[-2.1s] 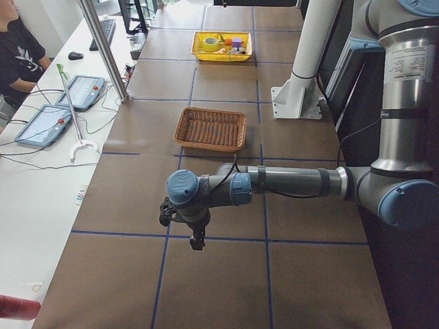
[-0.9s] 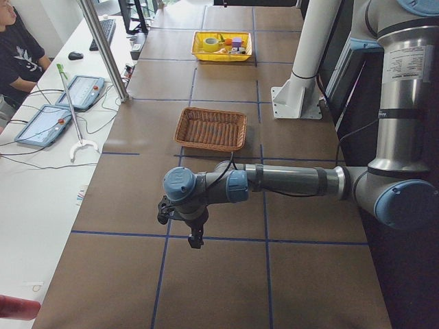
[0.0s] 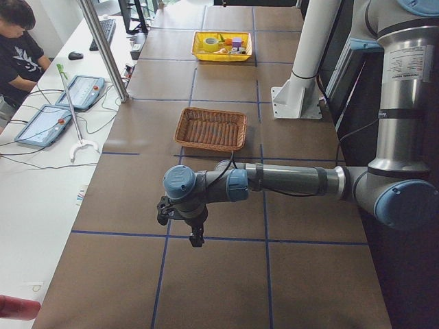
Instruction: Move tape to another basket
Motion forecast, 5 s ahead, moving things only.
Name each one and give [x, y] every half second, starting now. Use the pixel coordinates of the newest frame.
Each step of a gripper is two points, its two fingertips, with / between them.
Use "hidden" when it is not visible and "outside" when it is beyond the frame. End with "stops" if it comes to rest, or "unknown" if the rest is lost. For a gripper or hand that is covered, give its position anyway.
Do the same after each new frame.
yellow tape roll: [211, 45] [211, 45] [211, 45] [211, 45] [211, 45] [211, 45] [210, 45] [208, 41] [207, 33] [213, 21] [222, 18]
robot's left gripper: [202, 241]/[205, 217] [199, 238]/[203, 213] [195, 235]/[200, 211] [195, 237]/[200, 212] [195, 237]/[200, 212] [196, 236]/[200, 211] [196, 235]/[200, 211] [194, 231]/[199, 207] [180, 193]/[183, 170] [184, 134]/[183, 113] [196, 83]/[194, 63]
robot's right gripper: [225, 7]/[224, 2] [223, 8]/[221, 3] [211, 20]/[209, 15] [208, 35]/[206, 29] [210, 40]/[209, 35] [211, 43]/[210, 37] [211, 42]/[211, 40] [207, 38]/[206, 36] [208, 31]/[208, 30] [215, 22]/[215, 22] [220, 18]/[220, 19]

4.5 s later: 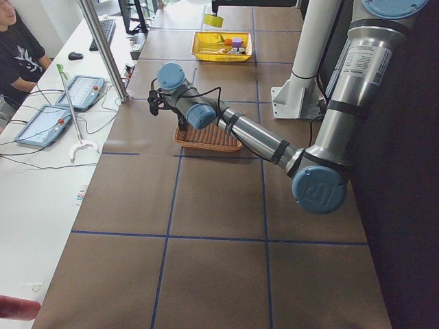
yellow tape roll: [213, 21] [222, 18] [231, 15] [241, 13] [247, 11] [252, 9] [254, 9] [256, 10] [255, 9] [254, 9] [250, 12]
robot's left gripper: [185, 129]/[184, 109] [197, 80]/[195, 60] [214, 47]/[209, 27] [225, 25]/[218, 5] [240, 15]/outside [250, 13]/outside [250, 13]/outside [251, 10]/outside [250, 6]/outside [250, 0]/outside outside
robot's right gripper: [215, 22]/[215, 21] [220, 18]/[221, 19] [233, 22]/[234, 25] [244, 24]/[245, 27] [250, 18]/[251, 22] [253, 17]/[254, 21] [258, 19]/[259, 23] [259, 20]/[260, 23] [259, 21]/[260, 25] [255, 19]/[260, 33] [253, 16]/[258, 32]

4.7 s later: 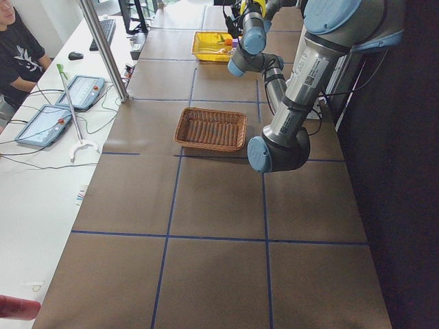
yellow tape roll: [253, 9] [248, 14] [243, 20] [237, 29] [222, 59] [214, 85] [213, 107] [213, 128] [212, 131] stops
robot's left gripper: outside outside outside [235, 19]/[235, 18] [221, 51]/[221, 51] [209, 77]/[209, 77] [209, 106]/[209, 106] [213, 120]/[213, 120] [211, 123]/[211, 120] [199, 119]/[199, 105] [178, 143]/[184, 128]
robot's right gripper: [254, 18]/[259, 33] [253, 15]/[258, 31] [252, 14]/[256, 29] [237, 13]/[241, 27] [218, 20]/[222, 30] [210, 23]/[213, 31] [206, 23]/[209, 30] [205, 25]/[209, 31] [205, 25]/[209, 31] [200, 17]/[204, 23] [196, 7]/[200, 10]

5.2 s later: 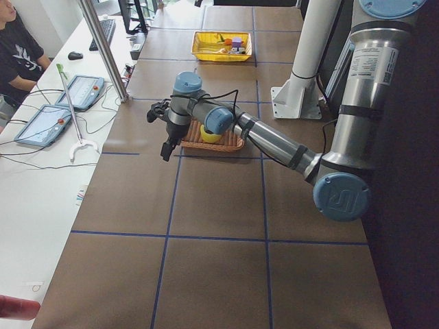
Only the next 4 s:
robot's left gripper: [167, 160]/[178, 145] [160, 203]/[173, 183] [176, 234]/[185, 210] [190, 226]/[197, 202] [198, 224]/[205, 200] [202, 228]/[208, 203] [201, 230]/[208, 206] stops
robot's right gripper: [196, 7]/[199, 8] [208, 6]/[207, 1] outside outside outside outside stops

